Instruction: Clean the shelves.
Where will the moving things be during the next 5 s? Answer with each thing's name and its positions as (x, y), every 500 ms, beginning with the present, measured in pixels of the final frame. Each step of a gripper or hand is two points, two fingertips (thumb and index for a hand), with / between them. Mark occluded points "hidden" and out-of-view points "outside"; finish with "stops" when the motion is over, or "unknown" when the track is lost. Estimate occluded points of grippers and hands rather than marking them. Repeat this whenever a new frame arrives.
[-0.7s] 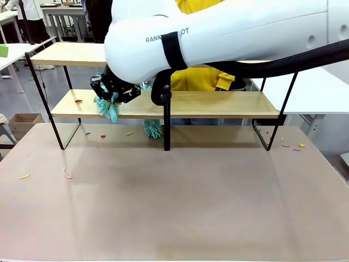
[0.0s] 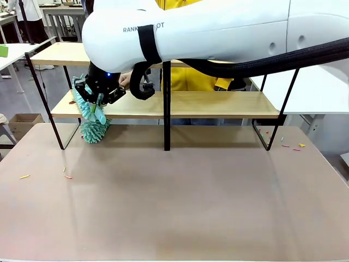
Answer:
turquoise microfiber duster: (88, 100) (93, 108) (98, 111) (124, 93) (215, 66) (287, 29) hidden hidden hidden hidden (267, 164)
teal fluffy duster: (101, 121) hidden hidden (127, 105) hidden hidden hidden hidden hidden hidden hidden
red scrap: (73, 102) (64, 135) (57, 160) stops
red scrap: (83, 136) hidden hidden (74, 136) stops
left gripper: (8, 52)/(0, 74) (8, 52)/(0, 74) (8, 52)/(0, 74) (8, 52)/(0, 74) (8, 52)/(0, 74) (8, 52)/(0, 74) (8, 52)/(0, 74) (8, 52)/(0, 74) (8, 52)/(0, 74) (14, 58)/(9, 79) (49, 88)/(51, 107)
right gripper: (92, 112)/(98, 111) (113, 112)/(116, 109) (133, 108)/(134, 104) (167, 96)/(169, 92) (258, 82)/(261, 79) (323, 43)/(327, 41) outside outside outside outside (346, 180)/(348, 176)
hand on the left: (122, 85)/(118, 83) (115, 87)/(110, 87) (115, 88)/(110, 89) (141, 90)/(137, 89) (153, 112)/(150, 115) (156, 121)/(153, 125) (155, 121)/(153, 125) (161, 117)/(159, 121) (167, 113)/(165, 117) (170, 113)/(167, 117) (173, 116)/(171, 121)
hand on the right: outside outside outside outside (208, 120)/(208, 122) (212, 121)/(214, 124) (215, 121)/(216, 125) (222, 118)/(221, 123) (227, 118)/(226, 122) stops

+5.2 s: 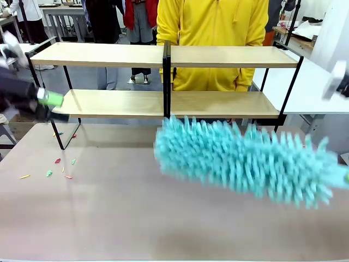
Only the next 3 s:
turquoise microfiber duster: (267, 164) (271, 167) (274, 170) (268, 183) (264, 207) stops
left gripper: (62, 100)/(68, 118) (61, 119)/(64, 139) (59, 137)/(59, 160) (59, 140)/(59, 162) stops
right gripper: (346, 180)/(348, 176) (337, 178)/(338, 174) (327, 176)/(328, 171) (324, 161)/(328, 166) (337, 115)/(348, 145) (330, 130)/(334, 153) (330, 127)/(333, 148)

